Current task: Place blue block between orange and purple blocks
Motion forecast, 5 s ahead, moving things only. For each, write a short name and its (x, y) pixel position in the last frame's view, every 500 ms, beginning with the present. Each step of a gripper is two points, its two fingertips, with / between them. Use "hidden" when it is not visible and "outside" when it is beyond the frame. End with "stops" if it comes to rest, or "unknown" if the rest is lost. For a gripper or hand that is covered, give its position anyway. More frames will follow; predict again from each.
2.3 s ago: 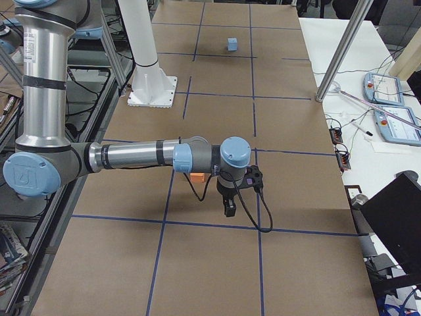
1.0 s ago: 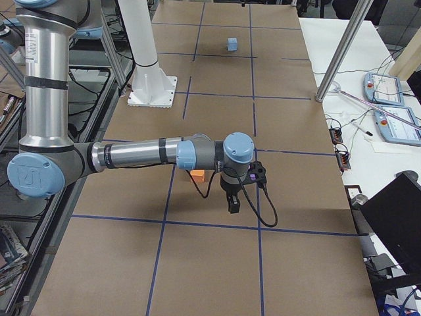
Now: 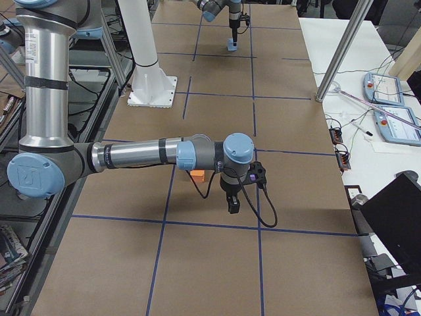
light blue block: (232, 44) (234, 48) (236, 51) (235, 60) (230, 82) (228, 91) stops
left gripper: (234, 213)/(234, 209) (234, 213)/(234, 209) (234, 213)/(234, 209) (234, 214)/(233, 209) (234, 214)/(233, 210) (236, 203)/(236, 198) (241, 184)/(240, 180) (246, 160)/(246, 156) (239, 119)/(239, 115) (232, 95)/(232, 91) (228, 92)/(228, 88)
right gripper: (235, 46)/(235, 42) (236, 50)/(236, 46) (236, 54)/(236, 49) (235, 63)/(235, 58) (230, 86)/(230, 80) (232, 78)/(232, 73) (239, 53)/(239, 49) (244, 27)/(244, 24) (243, 15)/(243, 13) (243, 11)/(243, 8) (243, 11)/(243, 8)

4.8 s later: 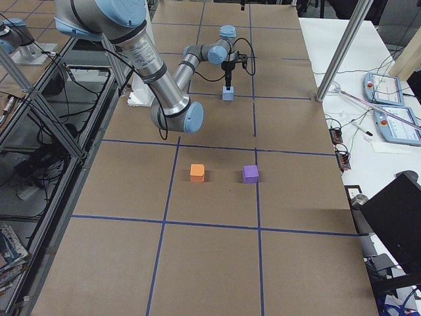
light blue block: (228, 93) (228, 93) (228, 93) (233, 106) (239, 121) (238, 145) (231, 157) (223, 169) (220, 171) stops
left gripper: (228, 90)/(228, 86) (227, 96)/(227, 90) (227, 97)/(227, 91) (233, 110)/(233, 104) (239, 125)/(239, 119) (238, 149)/(238, 142) (231, 162)/(231, 155) (225, 173)/(225, 166) (230, 183)/(230, 176) (237, 197)/(237, 192) (235, 204)/(235, 199)

